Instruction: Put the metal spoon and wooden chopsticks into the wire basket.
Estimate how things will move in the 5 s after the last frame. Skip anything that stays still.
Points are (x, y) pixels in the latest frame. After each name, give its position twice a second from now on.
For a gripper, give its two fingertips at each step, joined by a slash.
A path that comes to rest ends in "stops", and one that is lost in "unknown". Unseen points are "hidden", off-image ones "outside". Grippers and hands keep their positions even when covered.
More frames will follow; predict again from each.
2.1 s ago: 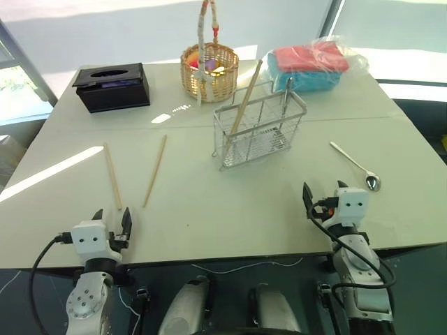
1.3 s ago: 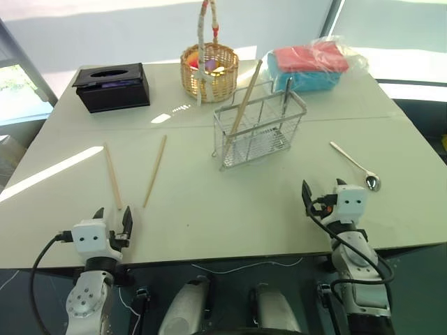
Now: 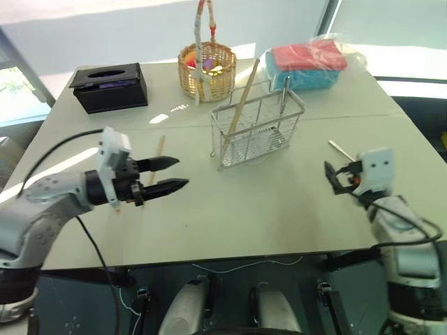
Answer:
metal spoon: (356, 166) (356, 166) (356, 166) (356, 166) (356, 166) (356, 166) (349, 165) (330, 75) (308, 49) (291, 53) (278, 101)
left gripper: (180, 161)/(189, 181) (196, 164)/(207, 183) (194, 162)/(207, 181) (189, 159)/(204, 176) (187, 155)/(203, 172) (184, 153)/(201, 168) (184, 151)/(201, 166) (176, 144)/(192, 161) (177, 133)/(194, 149) (175, 131)/(192, 147) (165, 130)/(184, 144)
right gripper: (325, 161)/(356, 159) (343, 176)/(372, 161) (340, 173)/(364, 159) (337, 170)/(361, 158) (339, 167)/(360, 160) (342, 166)/(356, 161) (342, 164)/(347, 162) (328, 75)/(332, 73) (303, 45)/(310, 45) (287, 53)/(293, 54) (270, 54)/(291, 56)

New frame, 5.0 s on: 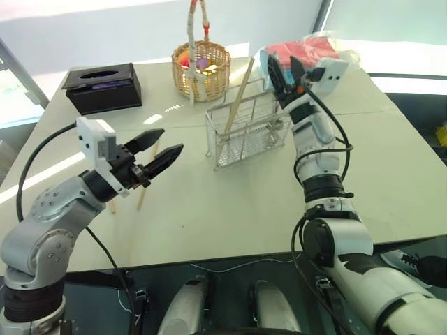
metal spoon: (278, 101) (275, 112) (277, 112) (281, 111) (284, 110) (283, 110) (282, 111) (280, 111) (280, 111) (294, 111) (292, 111)
wooden chopstick: (149, 174) (148, 174) (150, 173) (152, 171) (155, 169) (154, 169) (154, 170) (153, 170) (145, 170) (149, 56) (217, 51)
wooden chopstick: (106, 179) (106, 180) (107, 179) (109, 177) (112, 174) (111, 175) (111, 175) (109, 177) (109, 177) (118, 171) (117, 171)
left gripper: (165, 130)/(184, 144) (147, 128)/(168, 139) (135, 134)/(158, 141) (135, 144)/(159, 148) (135, 154)/(160, 154) (141, 157)/(165, 156) (146, 163)/(166, 161) (151, 163)/(156, 162) (142, 163)/(147, 162) (147, 49)/(152, 49) (217, 43)/(221, 44)
right gripper: (270, 54)/(291, 56) (266, 63)/(295, 57) (265, 98)/(289, 82) (262, 147)/(279, 122) (260, 195)/(269, 163) (261, 190)/(271, 158) (261, 184)/(272, 152) (261, 180)/(273, 149) (261, 177)/(275, 147) (265, 149)/(284, 121) (267, 139)/(291, 112)

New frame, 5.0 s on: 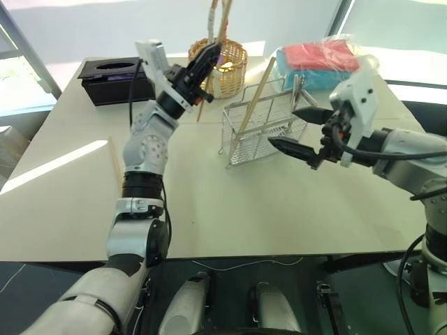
wooden chopstick: (217, 51) (239, 52) (258, 57) (255, 85) (247, 106) (247, 109) (248, 109) (247, 110) (247, 109) (253, 108) (255, 107)
wooden chopstick: (117, 171) (117, 171) (117, 171) (117, 171) (114, 173) (113, 173) (114, 173) (113, 174) (133, 145) (190, 68) (227, 43)
left gripper: (217, 43)/(221, 44) (240, 45)/(245, 46) (258, 52)/(263, 54) (255, 50)/(276, 54) (169, 62)/(199, 65) (106, 118)/(133, 118) (98, 165)/(122, 164) (102, 171)/(118, 170) (130, 142)/(135, 142) (189, 63)/(194, 63) (226, 37)/(234, 39)
right gripper: (267, 139)/(291, 112) (266, 138)/(291, 113) (265, 137)/(291, 112) (263, 136)/(290, 111) (252, 146)/(269, 119) (240, 160)/(250, 134) (237, 164)/(247, 139) (242, 155)/(252, 131) (251, 147)/(265, 123) (269, 139)/(289, 115) (281, 139)/(305, 115)

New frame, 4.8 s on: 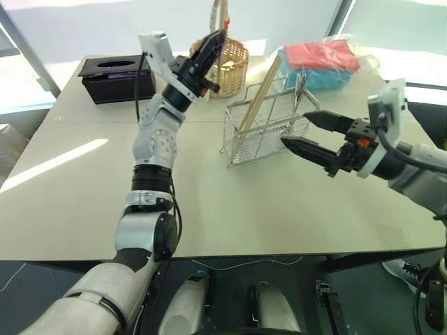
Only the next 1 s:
wooden chopstick: (221, 36) (236, 53) (251, 70)
left gripper: (221, 29)/(226, 30) (233, 48)/(246, 52) (245, 67)/(267, 74)

